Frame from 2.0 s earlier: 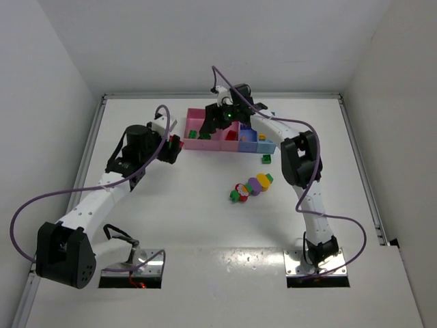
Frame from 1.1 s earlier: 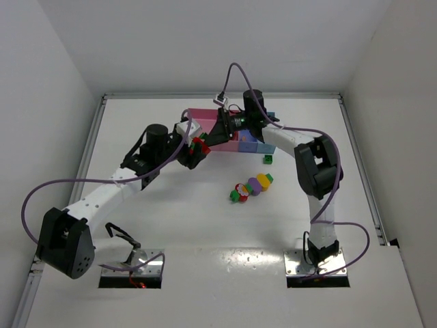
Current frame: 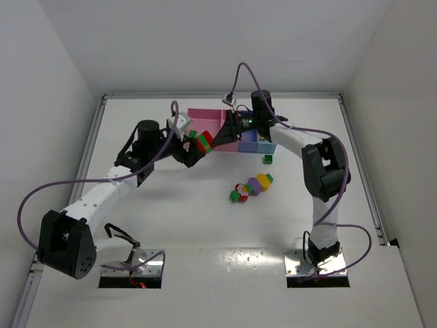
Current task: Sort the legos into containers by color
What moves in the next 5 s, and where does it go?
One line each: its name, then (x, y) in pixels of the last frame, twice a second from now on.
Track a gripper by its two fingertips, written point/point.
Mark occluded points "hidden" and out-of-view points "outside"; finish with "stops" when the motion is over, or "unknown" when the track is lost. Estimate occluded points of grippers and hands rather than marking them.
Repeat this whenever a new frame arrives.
red lego brick: (208, 139) (217, 133) (213, 137) (211, 139) (221, 133) (226, 118) (226, 114) (229, 127) (225, 135) hidden hidden
green and lime lego piece: (204, 143) (213, 137) (209, 141) (207, 143) (207, 150) (198, 152) (188, 147) (190, 146) (199, 148) (204, 150) (204, 150)
flat red lego piece: (201, 146) (208, 140) (205, 145) (205, 149) (205, 156) (196, 158) (188, 153) (189, 152) (197, 154) (201, 157) (202, 157)
robot's left gripper: (191, 140)/(205, 153) (194, 142)/(200, 147) (200, 141)/(202, 143) (202, 142)/(203, 143) (202, 150)/(203, 152) (192, 151)/(195, 153) (179, 146)/(185, 149) (181, 144)/(186, 146) (194, 147)/(196, 149) (199, 148)/(200, 151) (199, 148)/(200, 151)
robot's right gripper: (212, 143)/(212, 144) (220, 140)/(220, 140) (217, 141)/(217, 141) (214, 143)/(214, 142) (232, 128)/(232, 128) (237, 128)/(239, 127) (229, 119)/(234, 118) (227, 128)/(240, 125) (222, 134)/(223, 131) (209, 148)/(206, 144) (203, 151)/(201, 150)

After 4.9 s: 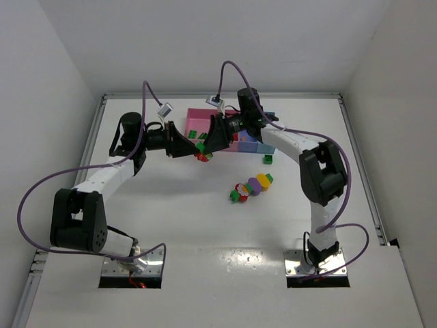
green and lime lego piece: (204, 150) (205, 150) (219, 140) (241, 133) (257, 131) (254, 130) (227, 125) (209, 131) (212, 129) (214, 126) (216, 124)
flat red lego piece: (201, 157) (203, 157) (200, 156) (212, 131) (224, 127) (228, 131) (227, 130) stops
robot's left gripper: (199, 148)/(200, 151) (199, 147)/(200, 150) (197, 149)/(198, 152) (199, 121)/(204, 123) (221, 122)/(226, 124) (223, 116)/(237, 121) (151, 78)/(170, 80) (130, 116)/(148, 112) (176, 119)/(195, 127) (191, 129)/(213, 134) (186, 127)/(208, 132)
robot's right gripper: (203, 152)/(201, 149) (204, 149)/(203, 148) (219, 139)/(218, 138) (235, 133)/(235, 132) (255, 130)/(255, 129) (257, 131)/(258, 130) (218, 121)/(219, 120) (202, 124)/(211, 119) (226, 127)/(238, 120) (261, 168)/(276, 164) (259, 161)/(275, 161)

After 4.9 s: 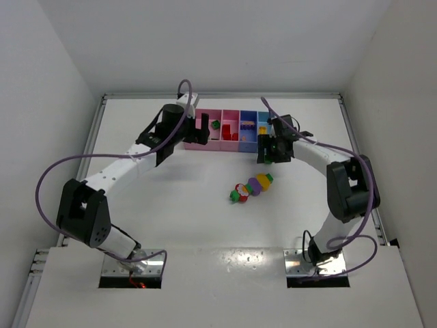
small square green brick: (268, 159) (266, 158) (259, 157) (258, 156) (258, 156) (252, 151) (241, 141) (228, 127) (214, 123) hidden (207, 131)
robot's left gripper: (187, 127)/(209, 132) (182, 126)/(204, 130) (178, 126)/(200, 130) (178, 126)/(200, 130) (178, 126)/(200, 130) (177, 125)/(199, 129) (177, 125)/(199, 129) (162, 124)/(184, 124) (153, 125)/(173, 125) (195, 142)/(212, 154) (226, 179)/(237, 194)
robot's right gripper: (259, 161)/(275, 161) (259, 159)/(271, 159) (260, 159)/(273, 159) (255, 157)/(269, 156) (255, 153)/(266, 153) (254, 155)/(263, 154) (253, 154)/(259, 153) (223, 118)/(229, 115) (204, 117)/(212, 114) (227, 105)/(244, 99) (292, 143)/(311, 137)

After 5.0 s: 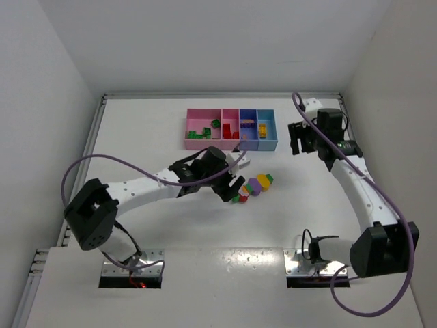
green leaf-shaped lego piece: (234, 196) hidden hidden hidden hidden hidden hidden hidden hidden (201, 133) (201, 133)
rounded red flower brick: (242, 192) (242, 192) (242, 192) (233, 187) (229, 176) (240, 195) stops
small green lego brick: (249, 189) (249, 189) (249, 189) (240, 183) (236, 171) (247, 191) stops
purple, yellow and green lego stack: (260, 184) (260, 184) (260, 184) (253, 177) (250, 162) (260, 187) stops
robot's left gripper: (226, 179)/(237, 194) (226, 189)/(236, 203) (231, 191)/(239, 203) (227, 189)/(231, 196) (221, 177)/(226, 184) (221, 177)/(225, 185) (211, 137)/(217, 141) (199, 121)/(210, 123) (209, 123)/(222, 130) (235, 187)/(242, 200) (239, 183)/(249, 194)
robot's right gripper: (292, 143)/(311, 138) (303, 148)/(322, 144) (304, 148)/(323, 146) (288, 154)/(302, 153) (261, 151)/(265, 155) (261, 143)/(262, 147) (266, 147)/(272, 149) (274, 155)/(285, 152) (279, 173)/(284, 156) (286, 188)/(287, 170) (298, 190)/(303, 171)

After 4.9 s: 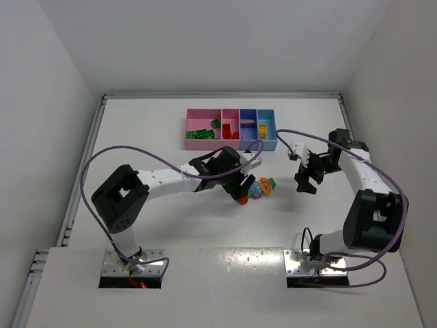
rounded red flower brick: (241, 195) (241, 195) (241, 195) (241, 194) (230, 193) (220, 184) (217, 169) (215, 157) (213, 155) (213, 153) (213, 156)
small green lego brick: (249, 192) hidden hidden hidden hidden hidden hidden hidden hidden hidden (210, 129)
robot's left gripper: (238, 183)/(247, 195) (247, 182)/(256, 193) (246, 189)/(254, 200) (251, 188)/(255, 194) (238, 185)/(244, 193) (229, 180)/(234, 184) (218, 156)/(224, 156) (214, 144)/(220, 143) (213, 144)/(220, 143) (214, 142)/(220, 140) (212, 139)/(218, 138)
robot's right gripper: (297, 190)/(301, 171) (306, 191)/(313, 174) (310, 189)/(318, 173) (310, 189)/(318, 173) (301, 185)/(308, 168) (283, 176)/(290, 162) (248, 160)/(256, 157) (226, 153)/(239, 155) (215, 150)/(227, 152) (214, 155)/(220, 156) (215, 155)/(220, 155)

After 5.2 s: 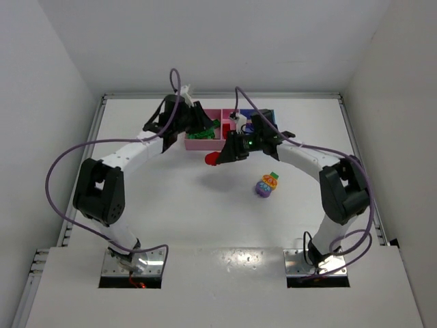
rounded red flower brick: (214, 159) (220, 157) (231, 127) (230, 129) (228, 134) stops
small green lego brick: (210, 129) (206, 119) (201, 131) (199, 135) hidden hidden (199, 135) stops
purple, yellow and green lego stack: (266, 185) (266, 185) (266, 185) (266, 185) (266, 185) (266, 185) (266, 185) (266, 185) (258, 183) (248, 180) (249, 179)
robot's left gripper: (207, 125)/(214, 123) (202, 113)/(209, 112) (194, 117)/(211, 116) (191, 101)/(211, 101) (210, 141)/(227, 147) (250, 166)/(266, 177) (260, 179)/(275, 192) (259, 180)/(272, 192) (251, 185)/(261, 197) (241, 174)/(251, 187) (240, 173)/(251, 186)
robot's right gripper: (216, 161)/(220, 160) (223, 160)/(228, 158) (232, 126)/(238, 123) (231, 129)/(238, 126) (239, 126)/(256, 119) (307, 138)/(328, 139) (316, 140)/(338, 143) (316, 141)/(338, 145) (304, 143)/(322, 146) (263, 165)/(271, 168) (253, 166)/(258, 167)

